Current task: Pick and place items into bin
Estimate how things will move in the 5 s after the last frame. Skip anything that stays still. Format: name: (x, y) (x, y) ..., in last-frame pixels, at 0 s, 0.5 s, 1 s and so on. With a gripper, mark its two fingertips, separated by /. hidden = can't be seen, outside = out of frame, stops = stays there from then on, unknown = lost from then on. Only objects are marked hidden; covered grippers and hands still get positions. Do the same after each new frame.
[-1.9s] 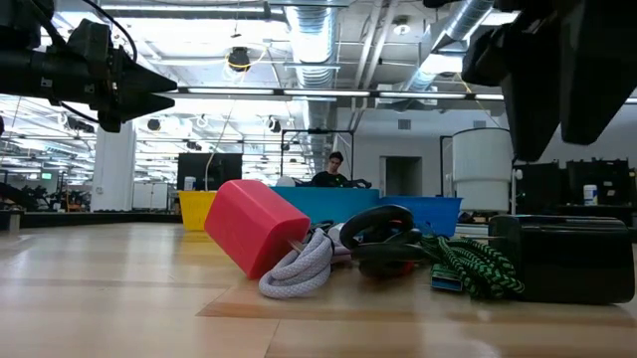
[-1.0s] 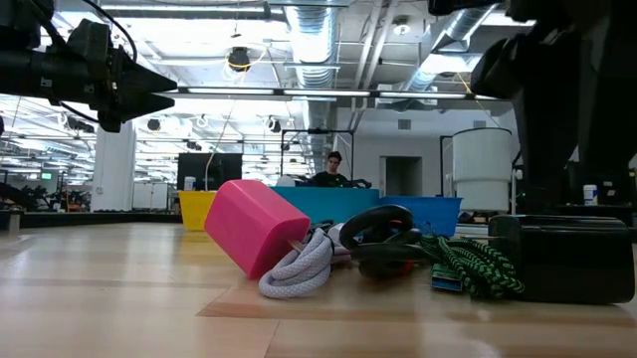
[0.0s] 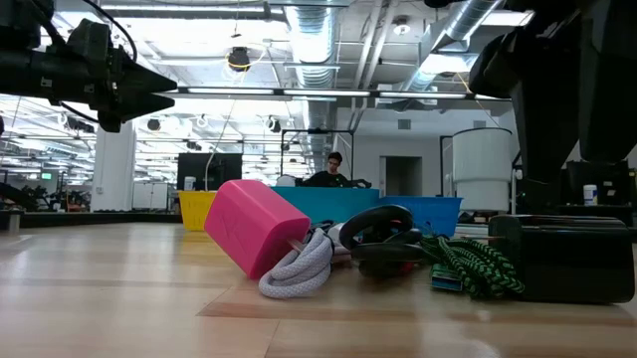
black charger block: (561, 260) (561, 260) (561, 259) (557, 259) (557, 253) (556, 210) (505, 158) (437, 113) (402, 96) (405, 125) (408, 155)
robot's right gripper: (600, 161)/(540, 180) (600, 219)/(541, 220) (604, 241)/(541, 237) (578, 270)/(527, 256) (581, 265)/(536, 254) (576, 205)/(541, 204) (516, 147)/(499, 144) (438, 105)/(431, 100) (403, 88)/(402, 86) (408, 123)/(407, 121) (417, 167)/(416, 167)

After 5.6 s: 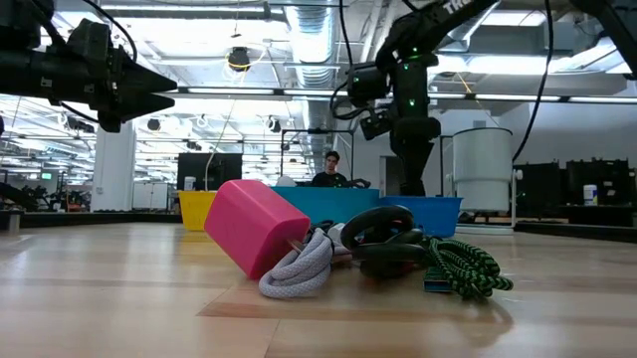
robot's right gripper: (413, 185)/(412, 185) (419, 188)/(418, 187) (394, 138)/(394, 140) (333, 111)/(347, 116) (279, 77)/(308, 104) (252, 128)/(297, 162) (246, 106)/(293, 147) (253, 89)/(296, 130) (248, 104)/(293, 138) (247, 128)/(293, 157) (225, 148)/(278, 176)

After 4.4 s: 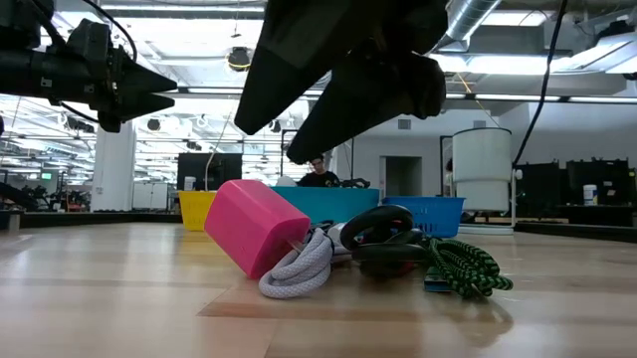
pink wall charger: (256, 228) (256, 228) (256, 228) (249, 229) (219, 244) (219, 243) (217, 243) (217, 243) (217, 244) (208, 242) (200, 244)
robot's right gripper: (247, 128)/(292, 157) (232, 158)/(283, 182) (228, 155)/(279, 180) (228, 200)/(278, 214) (212, 212)/(265, 223) (224, 225)/(268, 230) (221, 226)/(259, 228) (209, 215)/(246, 221) (213, 222)/(241, 228) (209, 219)/(234, 226) (203, 250)/(241, 254)

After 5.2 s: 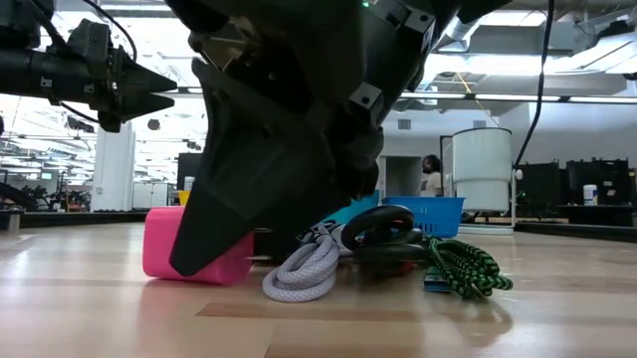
pink wall charger: (198, 246) (199, 218) (219, 188) (265, 154) (320, 87) (376, 88) (401, 121) (414, 161) (416, 183) hidden hidden
robot's right gripper: (188, 277)/(231, 275) (198, 260)/(234, 259) (209, 201)/(239, 206) (271, 164)/(286, 167) (328, 95)/(333, 100) (388, 90)/(386, 92) (415, 117)/(412, 119) (426, 167)/(426, 167) (413, 182)/(416, 181) (405, 178)/(413, 180) (444, 194)/(445, 183)

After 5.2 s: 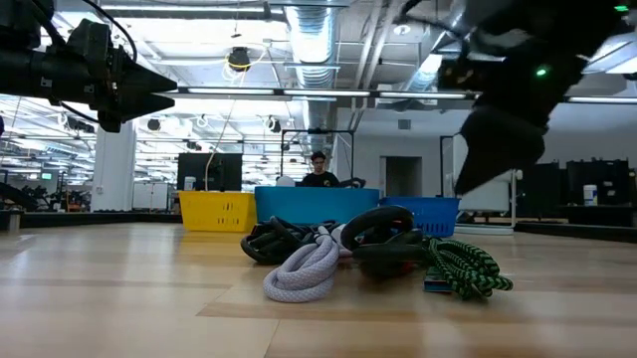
robot's left gripper: (174, 102)/(176, 89) (174, 102)/(176, 89) (174, 98)/(176, 79) (175, 96)/(168, 69) (179, 74)/(164, 40) (214, 80)/(215, 62) (234, 54)/(231, 30) (221, 100)/(210, 80) (242, 107)/(205, 106) (271, 139)/(227, 152) (305, 121)/(261, 144)
robot's right gripper: (456, 192)/(464, 177) (460, 171)/(475, 156) (462, 188)/(478, 176) (444, 181)/(459, 167) (434, 220)/(450, 201) stops

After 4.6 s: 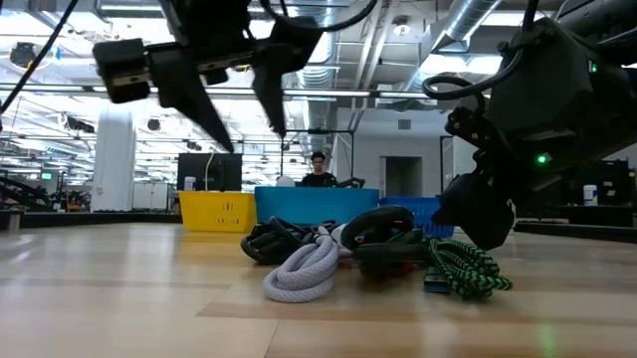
thin black coiled cable: (286, 242) (286, 242) (286, 242) (286, 242) (286, 242) (286, 242) (282, 242) (305, 230) (294, 185) (272, 133) (248, 129)
robot's left gripper: (285, 135)/(241, 150) (305, 129)/(260, 151) (317, 146)/(271, 170) (315, 210)/(269, 230) (323, 215)/(277, 237) (315, 227)/(267, 249) (315, 245)/(276, 262) (309, 232)/(305, 234) (294, 215)/(290, 217) (281, 118)/(278, 120) (243, 127)/(241, 128)
robot's right gripper: (433, 217)/(449, 198) (435, 223)/(451, 204) (441, 235)/(456, 215) (441, 235)/(455, 215) (444, 238)/(457, 218) stops

